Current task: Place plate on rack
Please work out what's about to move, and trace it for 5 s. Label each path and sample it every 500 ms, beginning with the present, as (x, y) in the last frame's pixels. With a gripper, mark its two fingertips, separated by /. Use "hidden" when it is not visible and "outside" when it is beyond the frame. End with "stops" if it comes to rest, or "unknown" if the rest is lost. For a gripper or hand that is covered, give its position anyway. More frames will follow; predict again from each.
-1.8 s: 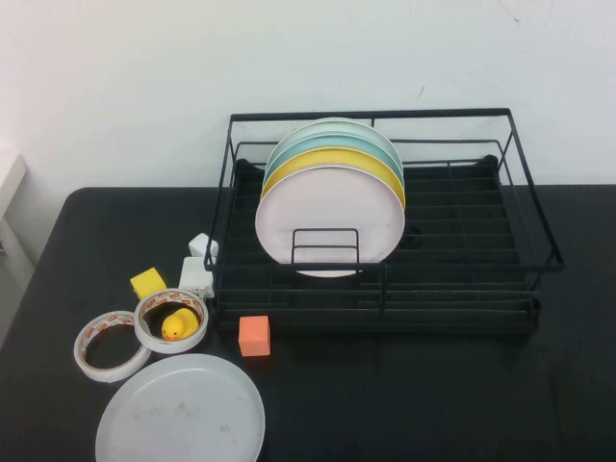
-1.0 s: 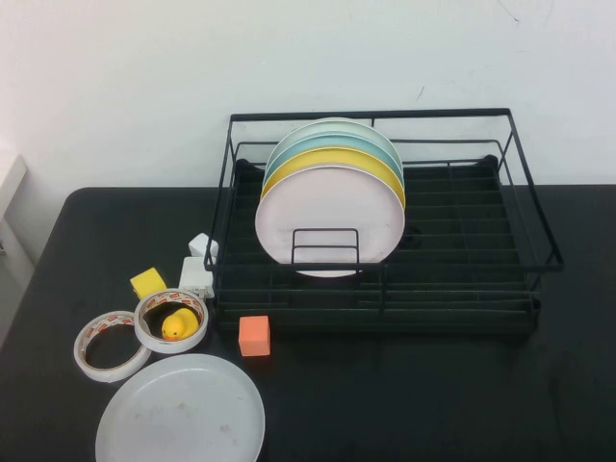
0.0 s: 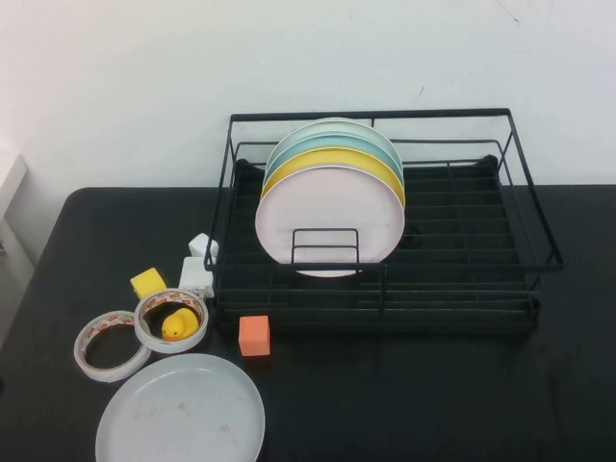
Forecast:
light grey plate: (180, 419) (180, 419) (180, 419) (180, 419) (180, 419) (185, 413) (222, 431) (250, 394) (252, 332) (266, 334) (283, 350)
robot's left gripper: outside (29, 361)/(68, 357) (74, 404)/(123, 396) (70, 415)/(113, 403) (96, 427)/(120, 419) (111, 439)/(115, 437) (141, 444)/(143, 443) (174, 373)/(175, 373) (157, 288)/(158, 288) (171, 275)/(172, 275) (192, 284)/(192, 284)
robot's right gripper: outside outside outside outside outside outside outside outside outside (592, 313)/outside (465, 235)/(472, 200)

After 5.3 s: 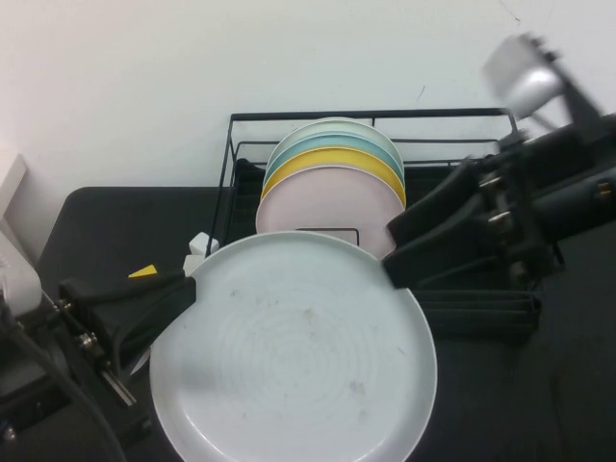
light grey plate: (294, 360) (300, 301) (305, 242) (311, 205) (317, 199) (324, 194) (329, 203) (332, 233) (333, 239) stops
robot's left gripper: (188, 281)/(189, 282) (184, 279)/(184, 280) (148, 256)/(192, 286) outside outside outside outside outside (60, 369)/(60, 369) outside outside
robot's right gripper: (382, 263)/(387, 234) (349, 310)/(351, 290) (342, 249)/(343, 242) (382, 77)/(387, 68) (370, 144)/(373, 136) (377, 137)/(380, 130) (367, 167)/(370, 159) (359, 156)/(381, 120) (379, 30)/(384, 22) (411, 52)/(411, 52) (614, 114)/(614, 114)

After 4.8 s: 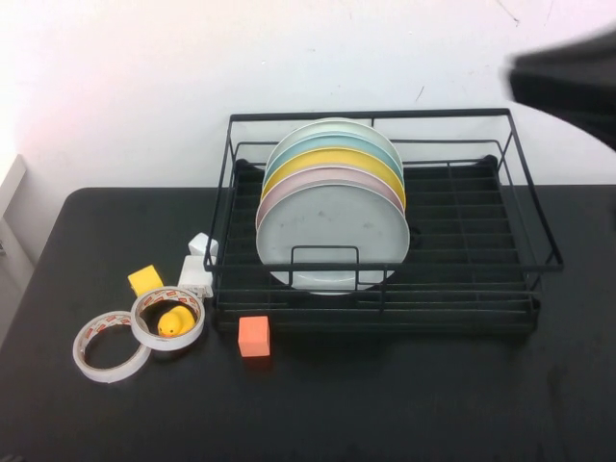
robot's right gripper: (509, 74)/(509, 74) outside outside outside outside outside outside stops

